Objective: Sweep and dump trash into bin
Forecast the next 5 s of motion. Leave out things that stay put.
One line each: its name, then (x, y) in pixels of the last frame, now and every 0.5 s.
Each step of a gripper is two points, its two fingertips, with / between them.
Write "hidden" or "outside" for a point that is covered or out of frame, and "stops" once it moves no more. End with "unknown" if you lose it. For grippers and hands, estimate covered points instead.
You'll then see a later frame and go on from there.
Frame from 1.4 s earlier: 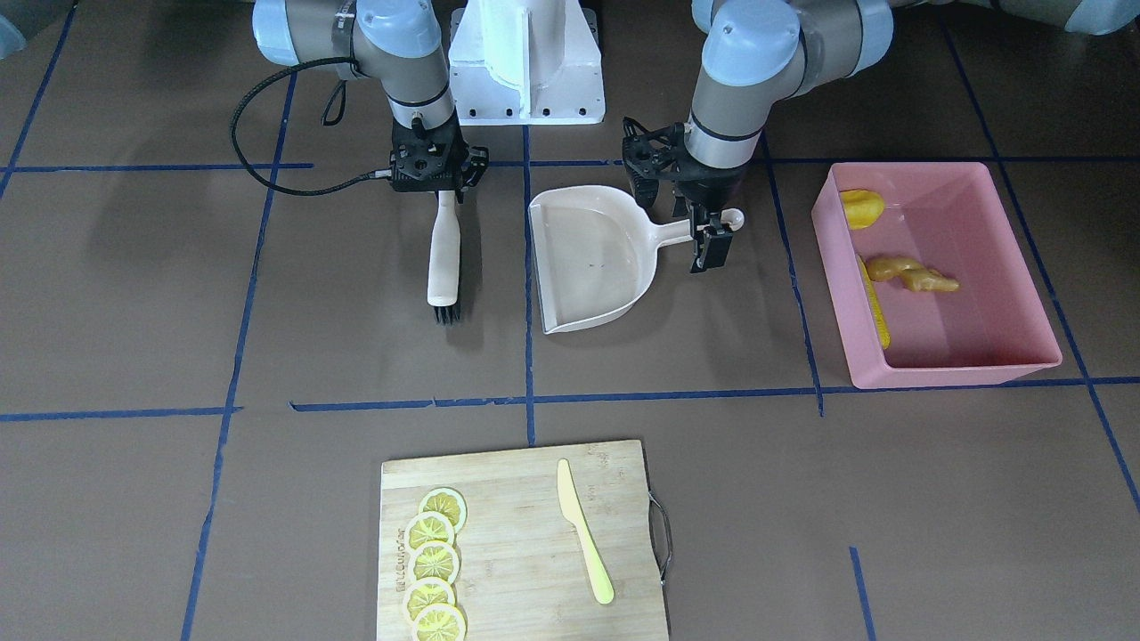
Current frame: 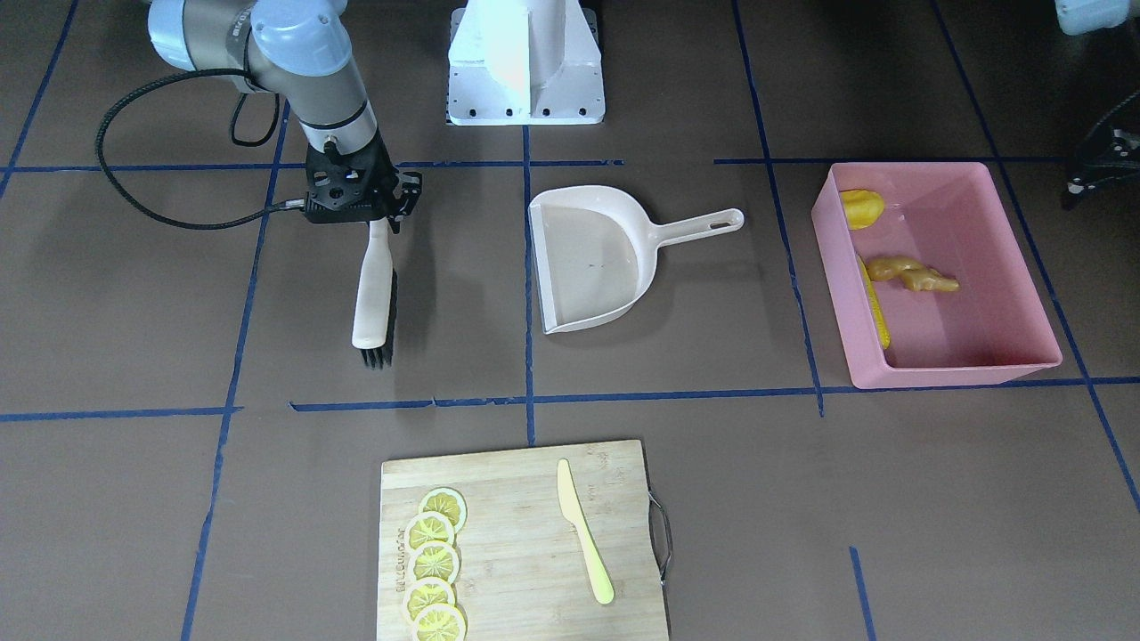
white brush with black bristles: (376, 288) (254, 297) (132, 306) (76, 304) (42, 300) (28, 295) (33, 290) stops
robot's left gripper: outside/(1065, 205) outside outside outside outside outside outside outside stops
robot's right gripper: (394, 232)/(377, 233) (291, 243)/(272, 245) (152, 248)/(131, 250) (72, 231)/(52, 233) (56, 237)/(37, 238) (57, 238)/(38, 239) (63, 235)/(41, 236) (76, 231)/(15, 234) outside outside outside

